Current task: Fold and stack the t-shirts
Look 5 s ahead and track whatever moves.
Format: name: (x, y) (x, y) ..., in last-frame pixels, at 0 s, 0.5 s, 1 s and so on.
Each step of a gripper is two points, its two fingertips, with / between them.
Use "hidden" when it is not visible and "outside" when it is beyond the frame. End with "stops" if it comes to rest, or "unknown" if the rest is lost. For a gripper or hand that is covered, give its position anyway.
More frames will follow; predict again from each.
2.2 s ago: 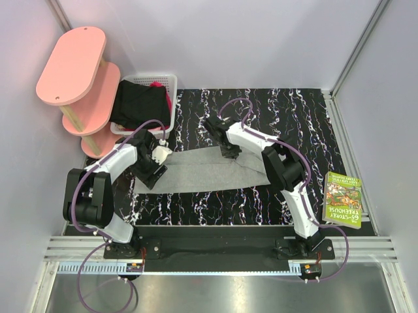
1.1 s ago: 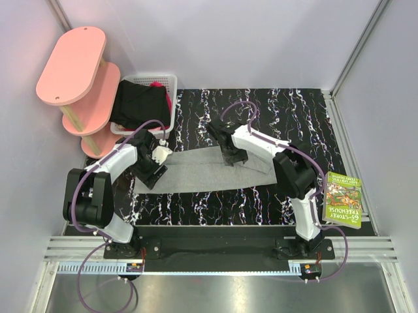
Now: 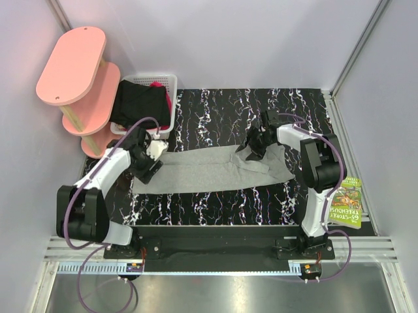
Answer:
grey t-shirt: (215, 170) (215, 170) (215, 170) (216, 169) (217, 167) (220, 162) (225, 155) stops
robot's left gripper: (137, 173)/(148, 182) (141, 165)/(152, 174) (138, 162)/(149, 171) (135, 169)/(145, 179) (141, 180)/(149, 191) (149, 185)/(158, 197) (167, 194)/(173, 207) (180, 203)/(184, 217) (156, 157)/(167, 169) (114, 164)/(132, 169) (118, 168)/(135, 172)
robot's right gripper: (237, 151)/(247, 159) (250, 134)/(264, 142) (257, 170)/(273, 176) (261, 163)/(278, 167) (260, 155)/(277, 159) (260, 138)/(277, 143) (261, 124)/(278, 126) (267, 118)/(284, 121) (234, 118)/(254, 117) (209, 176)/(226, 170) (207, 192)/(224, 185)

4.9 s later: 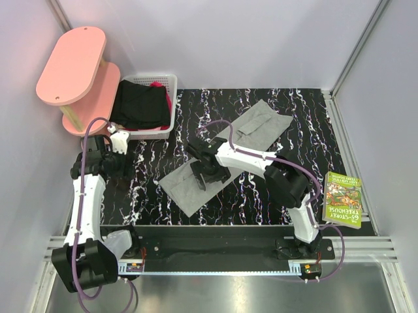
grey t-shirt: (226, 157) (226, 157) (228, 162) (228, 162) (228, 162) (228, 162) (228, 162) (228, 162) (227, 162) (225, 166) (226, 173)
robot's left gripper: (117, 168)/(135, 172) (118, 168)/(135, 172) (118, 168)/(135, 172) (99, 174)/(117, 174) (103, 179)/(118, 178) (101, 183)/(116, 181) (101, 183)/(116, 181) (100, 182)/(115, 181) (100, 182)/(115, 181) (100, 182)/(115, 181) (98, 179)/(113, 178)
robot's right gripper: (205, 189)/(222, 182) (207, 193)/(223, 186) (215, 199)/(233, 190) (189, 215)/(202, 196) (184, 216)/(194, 198) (178, 213)/(186, 196) (180, 205)/(189, 191) (180, 205)/(189, 193) (181, 206)/(186, 200) (182, 205)/(182, 205) (187, 220)/(187, 220)

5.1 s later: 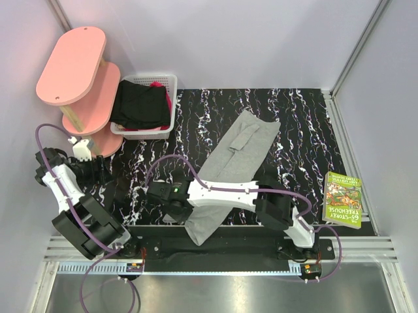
grey t-shirt: (227, 174) (229, 173) (232, 167) (233, 164) (235, 161) stops
robot's left gripper: (98, 179)/(113, 178) (97, 179)/(112, 177) (97, 178)/(112, 176) (98, 179)/(113, 178) (99, 181)/(115, 180) (100, 181)/(115, 181) (102, 180)/(118, 180) (127, 170)/(142, 177) (124, 168)/(140, 173) stops
robot's right gripper: (184, 220)/(184, 220) (194, 211)/(194, 211) (203, 189)/(203, 189) (217, 174)/(217, 174) (221, 166)/(221, 166) (229, 158)/(229, 158) (238, 149)/(258, 148) (197, 162)/(218, 156) (197, 176)/(216, 172) (204, 179)/(224, 173) (224, 172)/(244, 166)

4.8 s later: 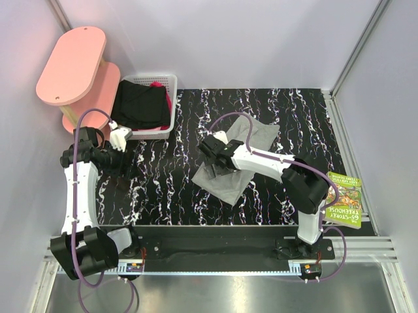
grey t-shirt: (236, 158) (237, 158) (239, 156) (240, 154) (239, 151) stops
robot's left gripper: (123, 168)/(139, 174) (122, 168)/(138, 174) (121, 169)/(137, 175) (119, 169)/(136, 176) (119, 169)/(136, 176) (119, 170)/(136, 177) (119, 170)/(136, 177) (120, 172)/(136, 178) (119, 171)/(136, 178) (119, 171)/(136, 178) (113, 173)/(131, 176)
robot's right gripper: (216, 174)/(236, 168) (234, 173)/(254, 169) (229, 164)/(250, 165) (218, 154)/(237, 159) (223, 151)/(236, 161) (210, 140)/(222, 149) (205, 147)/(215, 158) (209, 139)/(219, 149) (216, 165)/(228, 176) (210, 154)/(228, 156) (217, 186)/(230, 171)

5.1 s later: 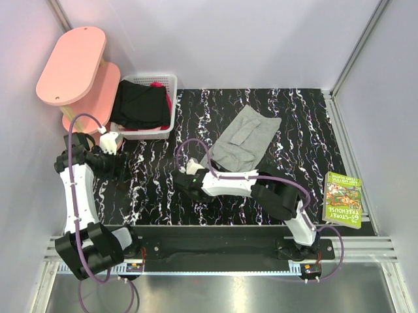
grey t-shirt: (238, 150) (238, 150) (240, 147) (236, 153) (227, 166) (220, 176) (223, 168) (227, 165) stops
robot's left gripper: (113, 173)/(131, 176) (113, 172)/(131, 176) (112, 169)/(129, 173) (112, 169)/(129, 173) (111, 169)/(129, 172) (110, 167)/(129, 171) (108, 163)/(127, 168) (110, 163)/(128, 168) (110, 165)/(128, 170) (113, 169)/(130, 174) (115, 169)/(132, 175)
robot's right gripper: (220, 188)/(231, 172) (217, 188)/(227, 173) (222, 179)/(231, 167) (224, 177)/(226, 175) (216, 187)/(216, 187) (197, 197)/(197, 197) (219, 167)/(219, 167) (236, 154)/(236, 154) (241, 155)/(246, 155) (246, 136)/(266, 137) (217, 153)/(231, 160)

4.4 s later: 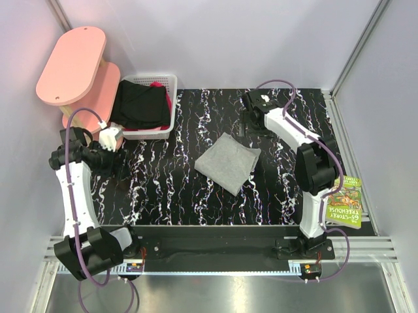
robot's left gripper: (112, 168)/(130, 174) (114, 169)/(132, 175) (117, 170)/(134, 177) (141, 169)/(156, 180) (142, 171)/(157, 181) (137, 166)/(154, 176) (132, 165)/(149, 175) (132, 165)/(149, 175) (131, 165)/(149, 175) (135, 166)/(153, 177) (160, 163)/(175, 175)
robot's right gripper: (246, 137)/(266, 137) (218, 148)/(232, 154) (223, 158)/(233, 170) (220, 138)/(224, 151) (215, 139)/(220, 152) (195, 156)/(207, 162) (193, 173)/(206, 178) (199, 171)/(211, 177) (204, 181)/(216, 188) (235, 125)/(246, 134) (242, 135)/(254, 144)

